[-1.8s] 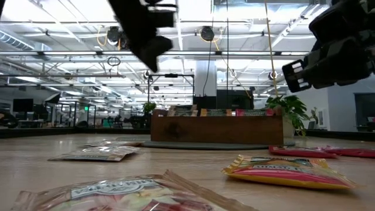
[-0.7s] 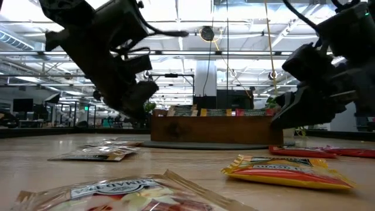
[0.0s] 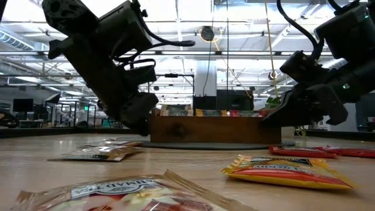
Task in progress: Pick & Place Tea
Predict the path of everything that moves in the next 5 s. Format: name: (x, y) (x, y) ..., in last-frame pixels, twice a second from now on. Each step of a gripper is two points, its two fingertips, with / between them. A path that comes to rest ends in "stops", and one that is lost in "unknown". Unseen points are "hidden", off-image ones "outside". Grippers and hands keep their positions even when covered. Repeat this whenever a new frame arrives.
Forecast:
left gripper: (144, 136)/(148, 134) (133, 124)/(136, 122) (189, 93)/(192, 90) (266, 109)/(270, 105) (281, 124)/(286, 121) (285, 136)/(290, 132) (291, 148)/(296, 144) (293, 153)/(298, 149) (295, 156)/(300, 153) (296, 154)/(302, 151) (303, 155)/(308, 151)
right gripper: (260, 124)/(263, 120) (261, 104)/(264, 100) (316, 74)/(297, 68) (324, 95)/(309, 82) (325, 112)/(313, 94) (315, 127)/(307, 105) (302, 142)/(298, 117) (308, 145)/(301, 124) (312, 147)/(304, 130) (310, 147)/(302, 131) (307, 146)/(300, 128)

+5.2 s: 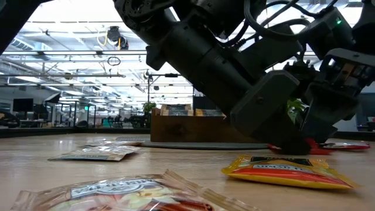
red tea packet: (301, 148) (311, 150) (319, 140) (272, 117) (258, 111) (252, 112) (253, 117) (250, 121) (247, 124) stops
left gripper: (304, 155)/(309, 151) (302, 153)/(308, 150) (257, 128)/(261, 125) (208, 105)/(213, 102) (201, 101)/(205, 98) (198, 99)/(202, 96) (198, 98)/(203, 96) (197, 99)/(201, 96) (207, 113)/(213, 109) (229, 139)/(236, 134) (251, 165)/(260, 158)
right gripper: (306, 146)/(299, 126) (312, 146)/(300, 126) (312, 129)/(294, 111) (279, 98)/(271, 84) (265, 95)/(260, 88) (259, 99)/(256, 95) (260, 105)/(256, 101) (254, 91)/(250, 87) (260, 91)/(252, 84) (284, 116)/(267, 102) (307, 141)/(281, 121)

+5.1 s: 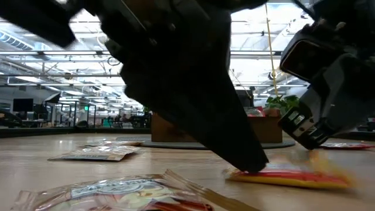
red tea packet: (340, 147) (342, 147) (344, 146) (353, 146) (358, 145) stops
yellow tea packet: (290, 172) (305, 165) (316, 159) (317, 159) (318, 159) (315, 157) (315, 155) (318, 153) (321, 151) (293, 120) (241, 82)
left gripper: (257, 172)/(266, 165) (265, 172)/(274, 165) (271, 172)/(280, 165) (272, 172)/(280, 165) (273, 172)/(281, 164) (272, 170)/(281, 163) (275, 168)/(284, 161) (281, 166)/(289, 159) (287, 164)/(295, 157) (214, 127)/(221, 121) (139, 80)/(147, 73)
right gripper: (313, 148)/(285, 126) (314, 147)/(285, 128) (320, 147)/(289, 130) (336, 148)/(303, 126) (334, 151)/(304, 127) (339, 150)/(307, 130) (341, 150)/(306, 129) (333, 150)/(300, 127) (324, 150)/(293, 125) (295, 116)/(270, 93) (250, 76)/(236, 61)

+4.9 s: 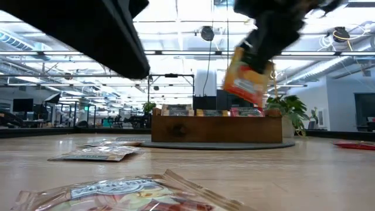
yellow tea packet: (248, 78) (213, 97) (215, 121) stops
brown tea packet: (97, 154) (97, 154) (97, 154) (97, 154) (97, 154) (97, 154) (96, 154) (94, 155) (93, 155) (76, 158) (61, 161)
brown tea packet: (112, 144) (112, 144) (112, 144) (112, 144) (112, 144) (112, 144) (123, 145) (137, 146) (151, 147) (154, 149) (156, 151)
left gripper: (141, 79)/(148, 73) (132, 84)/(141, 77) (131, 85)/(140, 78) (129, 87)/(138, 80) (121, 91)/(129, 84) (105, 96)/(112, 90) (117, 111)/(123, 106) (136, 129)/(141, 125) (154, 147)/(160, 143) (139, 143)/(145, 139) (123, 137)/(130, 133)
right gripper: (258, 72)/(243, 55) (220, 90)/(212, 83) (221, 118)/(215, 113) (216, 102)/(211, 98) (228, 78)/(221, 74) (273, 75)/(257, 68) (282, 73)/(264, 67) (282, 73)/(264, 66) (282, 72)/(265, 66) (281, 73)/(265, 67) (280, 75)/(264, 68)

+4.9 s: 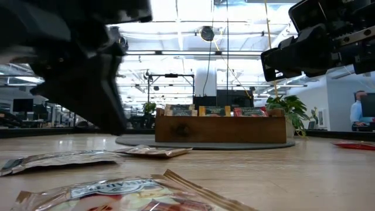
brown tea packet: (154, 151) (167, 150) (181, 149) (207, 152) (226, 154) (232, 156) (228, 156) (226, 153) (220, 153) (216, 154) (217, 158)
left gripper: (120, 135)/(126, 131) (139, 144)/(145, 140) (158, 152)/(164, 149) (190, 152)/(196, 149) (227, 137)/(233, 134) (240, 126)/(247, 121) (229, 156)/(237, 149) (215, 168)/(224, 160) (187, 170)/(197, 162) (191, 143)/(201, 135) (209, 144)/(218, 137)
right gripper: (280, 74)/(264, 67) (280, 76)/(264, 69) (281, 77)/(264, 70) (275, 100)/(260, 86) (271, 119)/(255, 101) (250, 115)/(237, 94) (230, 130)/(222, 98) (228, 143)/(220, 106) (233, 146)/(226, 106) (238, 150)/(231, 106) (240, 152)/(233, 107)

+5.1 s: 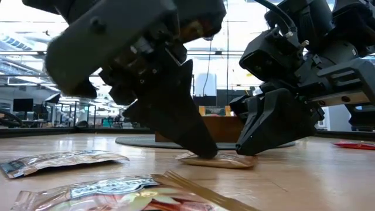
brown tea packet: (217, 160) (221, 159) (240, 161) (217, 162) (217, 161) (246, 166) (246, 166) (257, 166) (279, 166) (297, 165) (303, 165)
left gripper: (209, 159)/(217, 152) (216, 158)/(224, 152) (234, 160)/(242, 154) (206, 161)/(214, 154) (195, 151)/(204, 145) (176, 164)/(185, 157) (189, 144)/(199, 138) (218, 143)/(227, 137) (236, 161)/(245, 154) (254, 161)/(263, 153) (260, 160)/(268, 153)
right gripper: (240, 152)/(233, 107) (240, 83)/(236, 63) (258, 120)/(250, 90) (258, 118)/(252, 90) (258, 118)/(252, 90) (258, 118)/(253, 90) (278, 123)/(259, 94) (291, 131)/(265, 98) (299, 144)/(271, 110) (301, 154)/(276, 126) (306, 158)/(276, 132)

